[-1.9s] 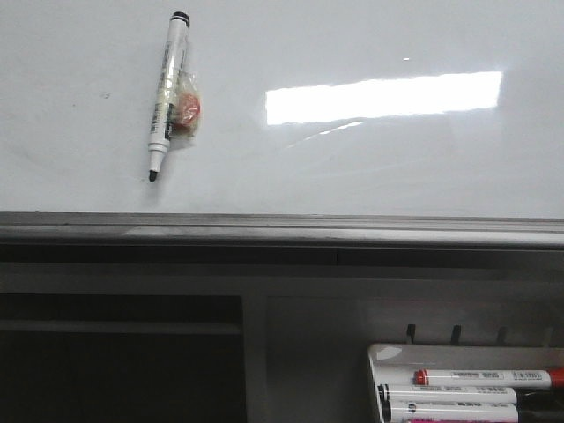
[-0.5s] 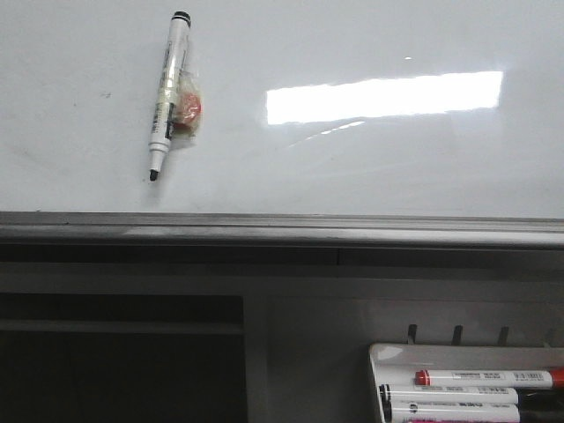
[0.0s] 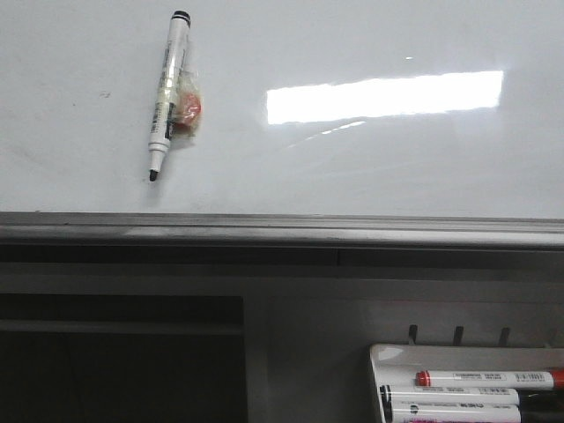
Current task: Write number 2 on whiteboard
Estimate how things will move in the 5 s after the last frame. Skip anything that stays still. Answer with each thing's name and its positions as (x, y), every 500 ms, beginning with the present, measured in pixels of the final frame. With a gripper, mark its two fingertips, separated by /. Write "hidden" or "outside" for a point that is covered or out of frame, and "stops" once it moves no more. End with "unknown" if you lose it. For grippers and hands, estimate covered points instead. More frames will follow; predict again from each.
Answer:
white marker with black tip and taped red magnet: (168, 96) (168, 96) (174, 94) (184, 56) (185, 3) (167, 11) (155, 22) hidden (308, 11) (365, 2) (345, 62)
left gripper: outside (62, 34)/(9, 60) (140, 99)/(110, 106) (195, 98)/(177, 93) (197, 41)/(177, 34) (173, 59)/(153, 48) (157, 80)/(137, 65) outside outside outside outside

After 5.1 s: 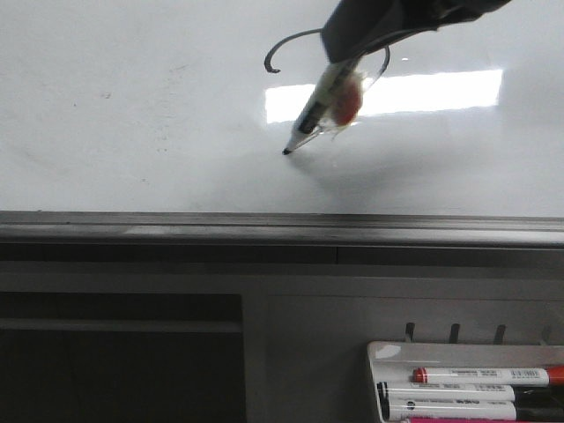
white marker with black tip and taped red magnet: (335, 79) hidden hidden hidden hidden hidden hidden hidden hidden hidden (147, 28)
left gripper: outside outside outside outside (18, 5)/(4, 17) outside outside outside outside outside (157, 28)/(137, 37)

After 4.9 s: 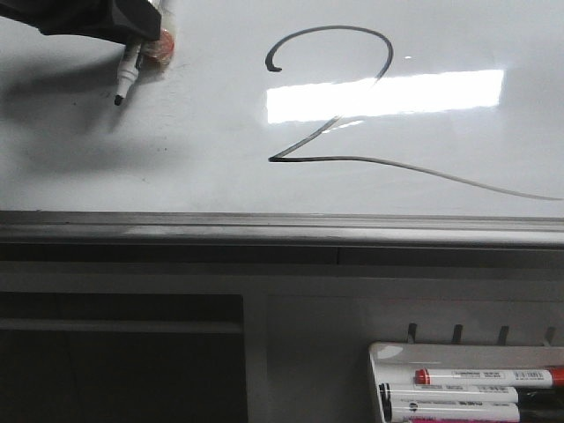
left gripper: (155, 28)/(136, 37) (162, 28)/(143, 37) (182, 34)/(139, 44) (178, 25)/(109, 39) outside outside outside outside outside outside outside

